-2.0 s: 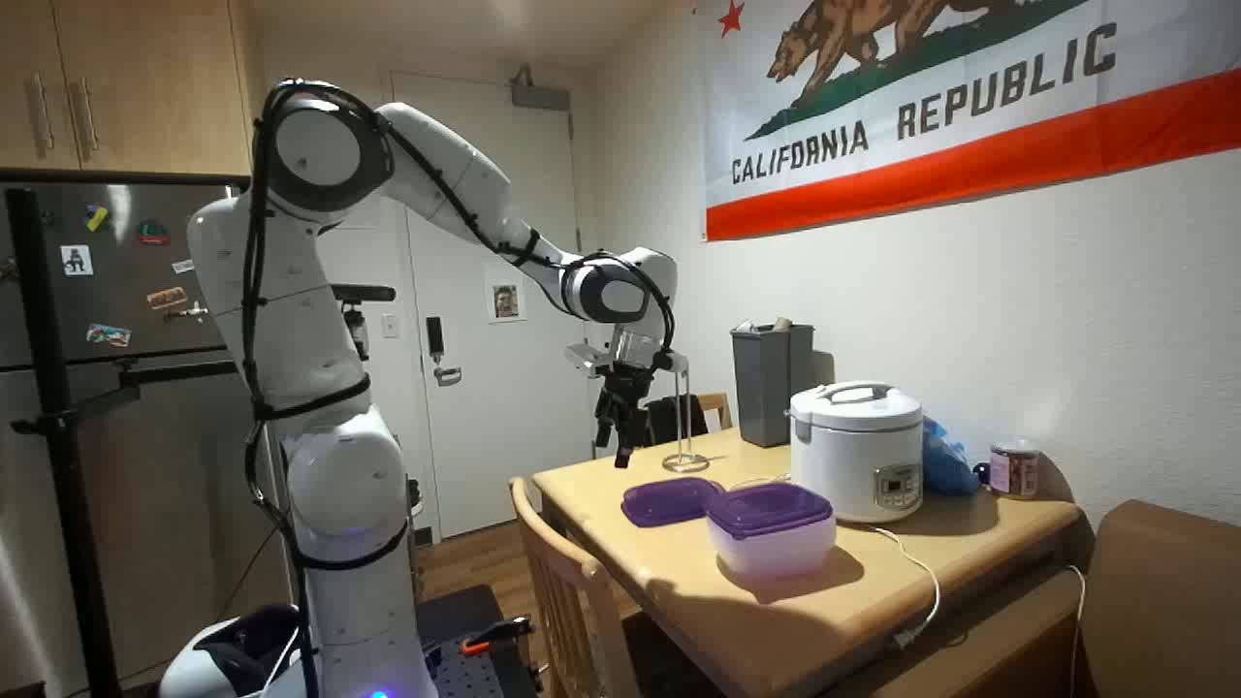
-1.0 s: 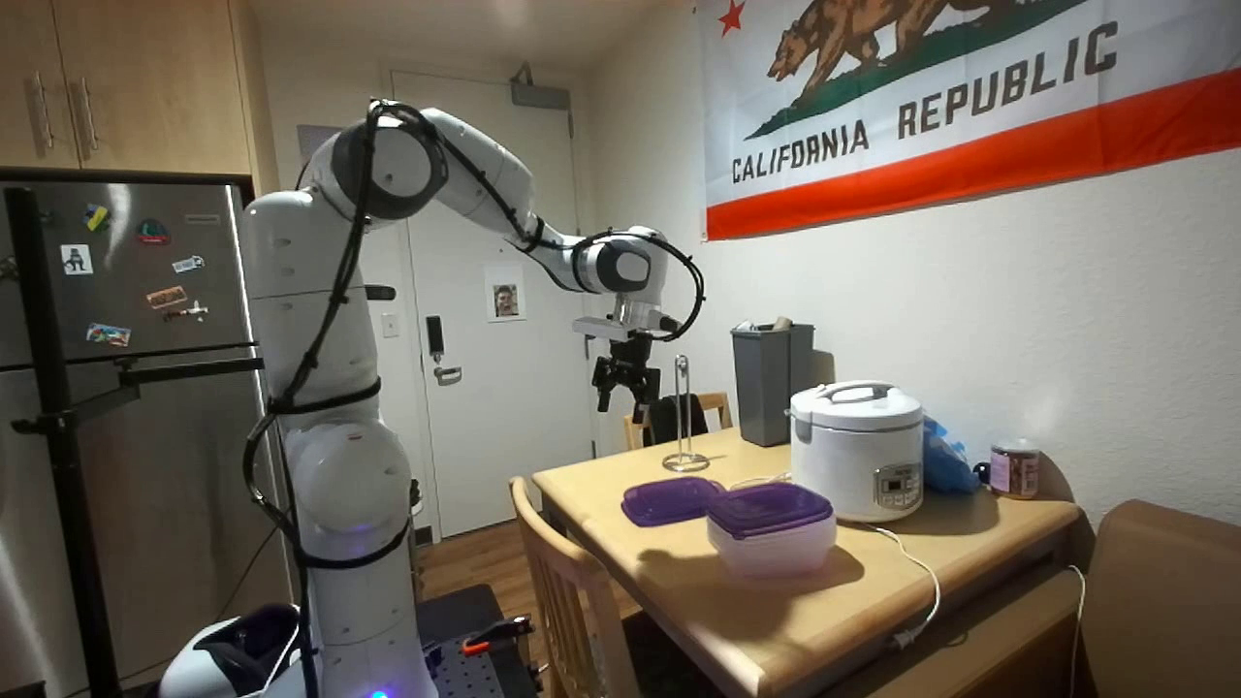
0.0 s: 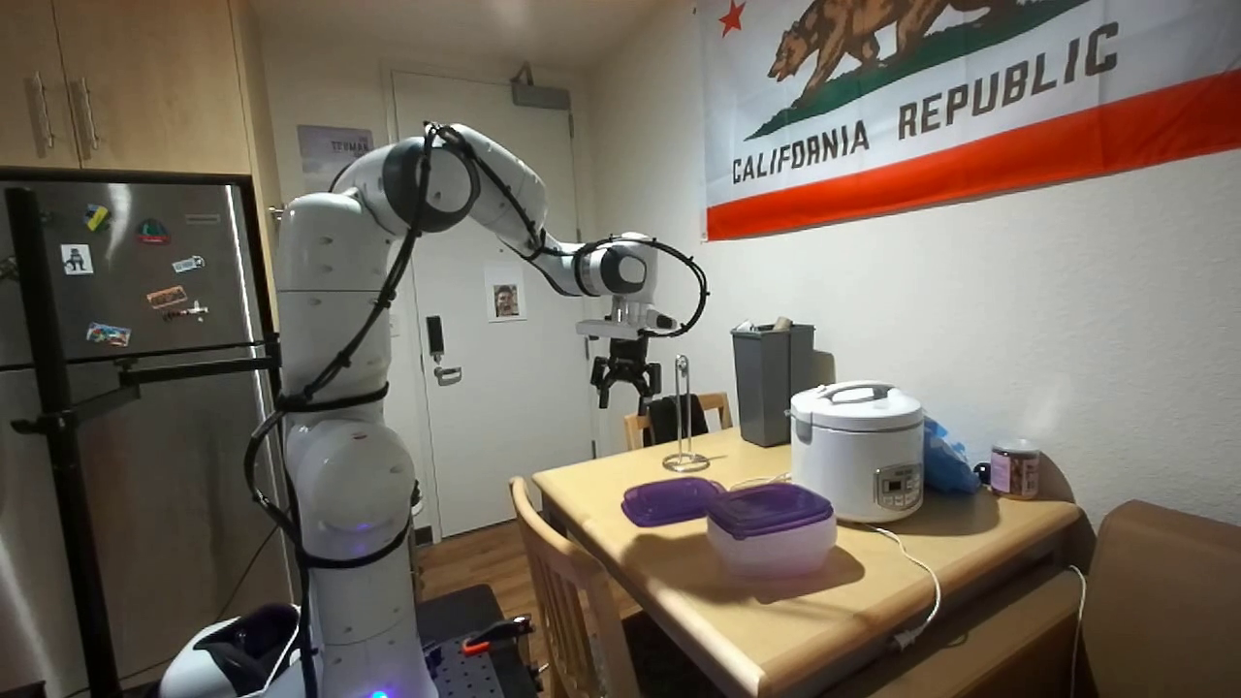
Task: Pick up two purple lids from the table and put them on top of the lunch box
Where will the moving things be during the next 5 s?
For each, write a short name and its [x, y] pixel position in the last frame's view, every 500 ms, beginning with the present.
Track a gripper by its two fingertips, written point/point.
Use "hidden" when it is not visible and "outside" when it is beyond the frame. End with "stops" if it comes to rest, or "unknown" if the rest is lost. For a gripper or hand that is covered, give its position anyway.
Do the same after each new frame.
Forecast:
gripper: [640, 416]/[604, 409] [644, 436]/[615, 417] [659, 455]/[634, 431] [662, 459]/[640, 433] [668, 485]/[651, 456] [672, 496]/[658, 467] [675, 507]/[662, 478] [676, 517]/[664, 487] [670, 521]/[659, 494] [666, 519]/[661, 506] [667, 505]/[666, 503]

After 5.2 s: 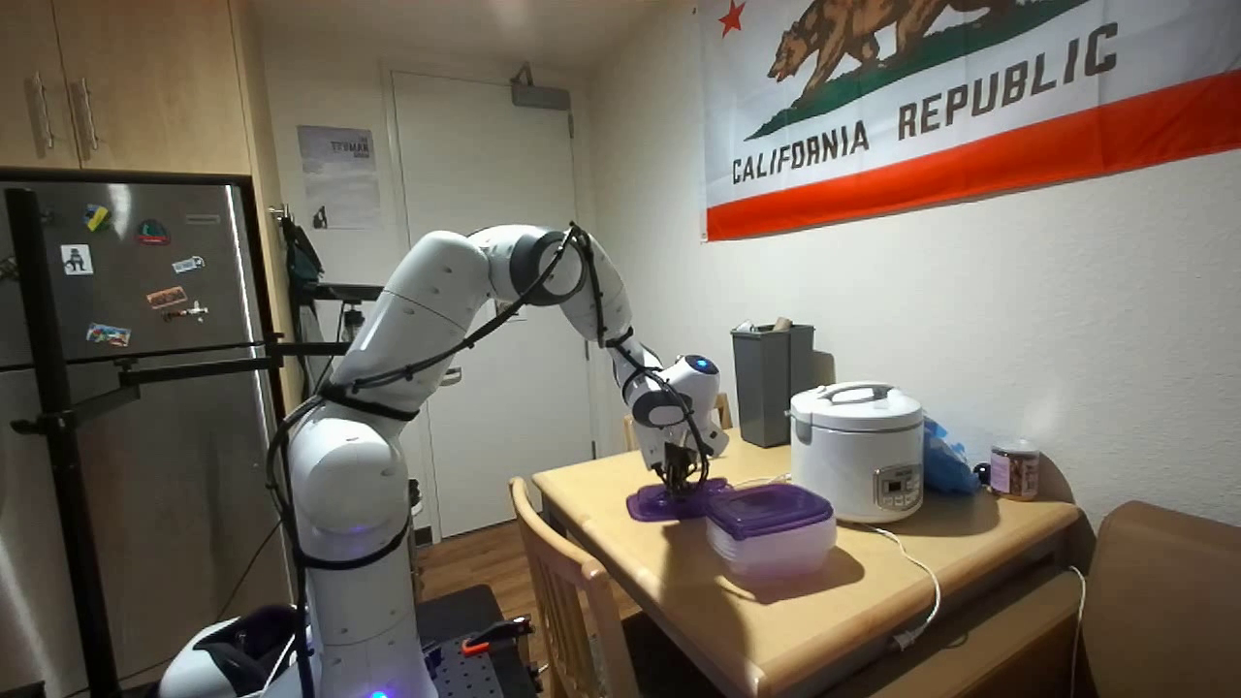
purple plastic lid: [681, 494] [686, 468] [682, 442] [683, 436] [691, 441] [699, 446] [715, 458] [732, 470] [717, 459] [715, 465] [725, 477]
gripper: [670, 498]/[669, 496] [672, 469]/[671, 467] [662, 443]/[661, 441] [670, 425]/[669, 423] [687, 439]/[686, 437] [684, 444]/[683, 442] [687, 487]/[685, 484] [707, 489]/[706, 486] [694, 462]/[693, 459] [695, 473]/[694, 470] [695, 478]/[694, 475]

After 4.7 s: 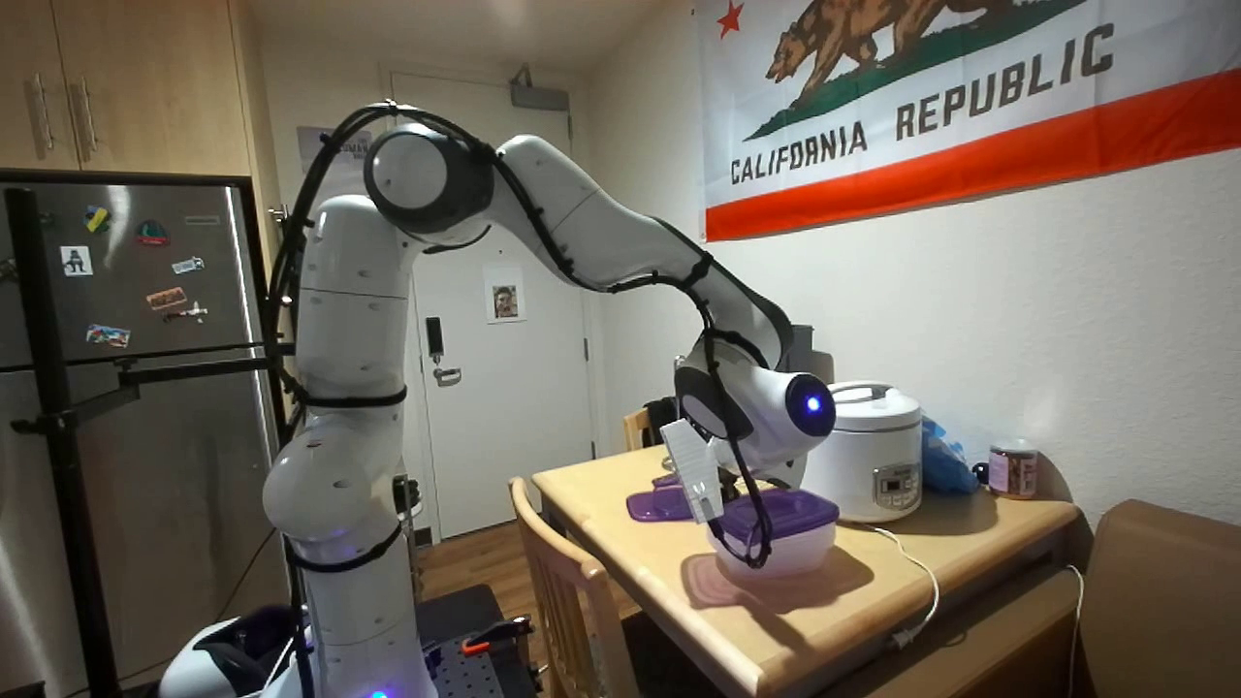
purple plastic lid: [714, 467] [731, 482] [744, 493] [756, 501] [766, 509] stops
gripper: [695, 476]/[694, 473] [701, 482]/[700, 479] [738, 485]/[737, 481] [745, 498]/[744, 494] [755, 525]/[751, 510] [778, 541]/[762, 493] [755, 514]/[734, 459] [700, 465]/[679, 420] [675, 461]/[655, 420] [676, 466]/[658, 424] [659, 466]/[641, 428]

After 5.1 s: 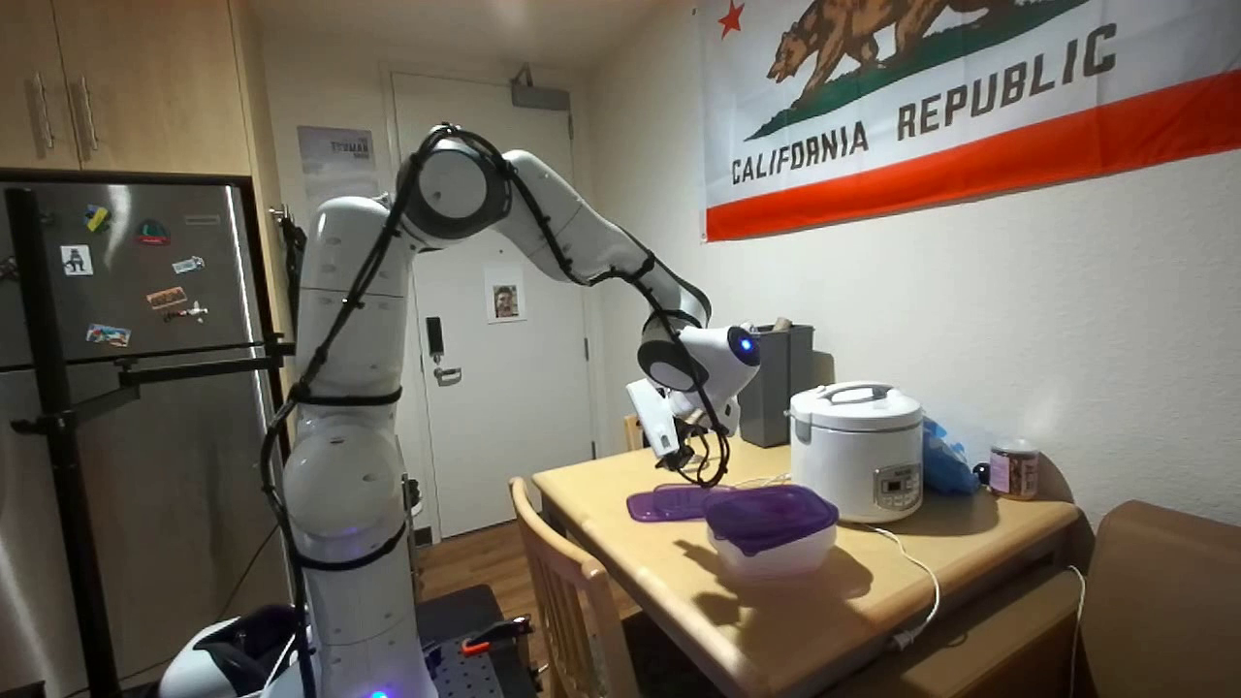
gripper: [659, 466]/[641, 428] [676, 480]/[656, 445] [685, 493]/[665, 458] [678, 498]/[658, 463] [663, 503]/[643, 469] [664, 518]/[647, 483] [671, 514]/[658, 479] [664, 508]/[653, 473] [651, 503]/[644, 470] [659, 516]/[652, 484] [668, 526]/[661, 496]

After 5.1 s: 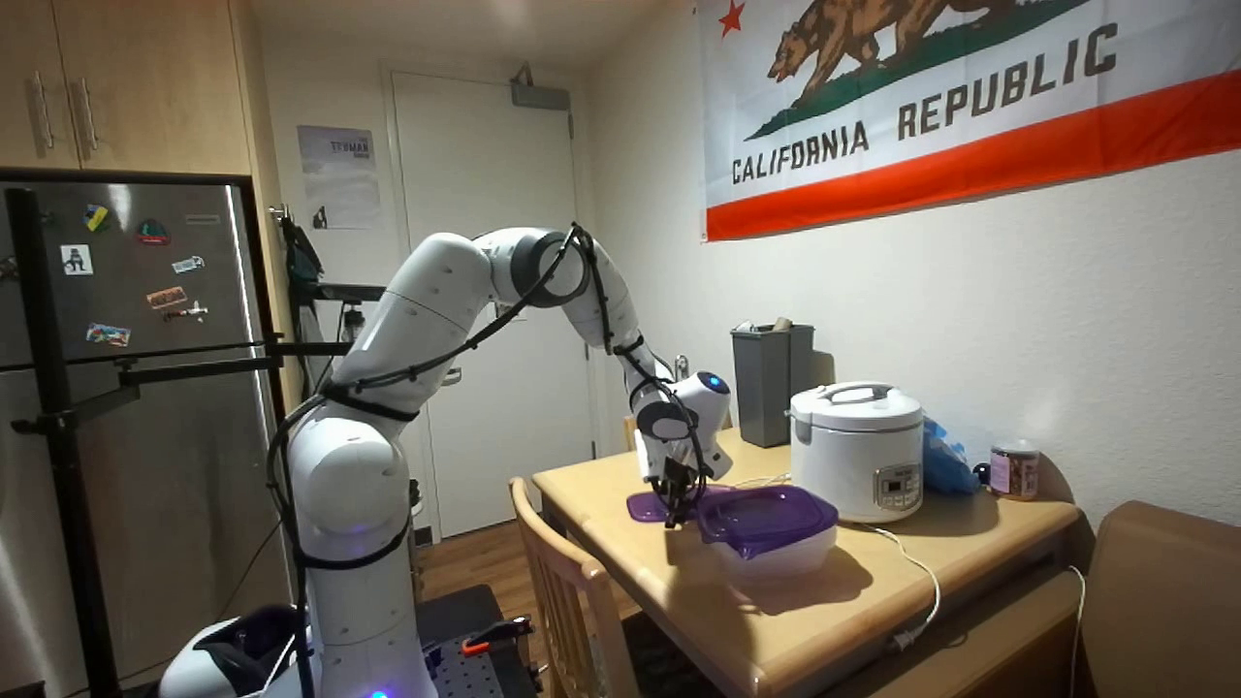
purple plastic lid: [692, 500] [692, 500] [692, 500] [693, 499] [696, 496] [698, 492] [699, 475] [700, 455] [708, 462] [722, 474] [741, 496]
gripper: [670, 526]/[662, 496] [678, 522]/[669, 492] [681, 523]/[671, 493] [681, 518]/[674, 495] [678, 512]/[676, 507] [679, 508]/[679, 506] [684, 483]/[683, 481] [676, 464]/[675, 461] [681, 473]/[680, 470] [693, 491]/[692, 488] [694, 499]/[693, 496]

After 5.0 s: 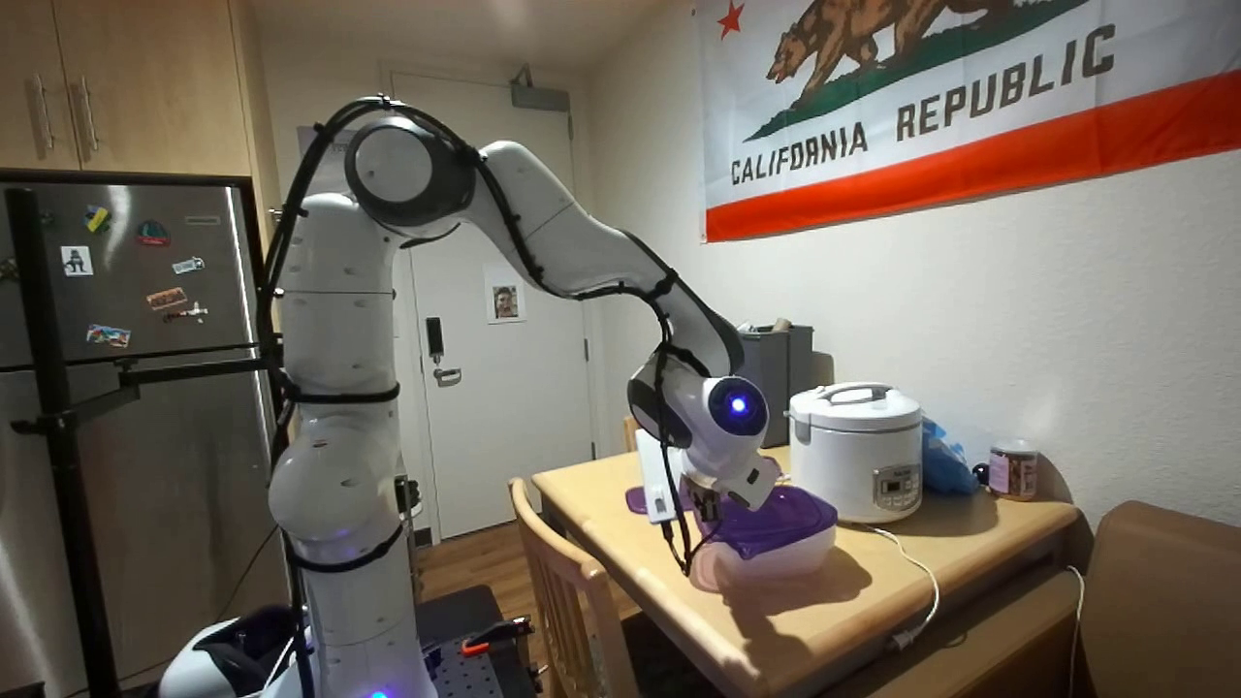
purple plastic lid: [741, 496] [750, 505] [756, 508] [761, 510] [766, 513] [767, 519] [770, 524] stops
gripper: [694, 499]/[693, 496] [684, 502]/[683, 498] [683, 506]/[683, 502] [704, 509]/[703, 506] [723, 514]/[722, 510] [745, 526]/[743, 522] [761, 545]/[751, 511] [772, 566]/[759, 505] [750, 547]/[740, 484] [709, 506]/[697, 453] [678, 490]/[664, 443]

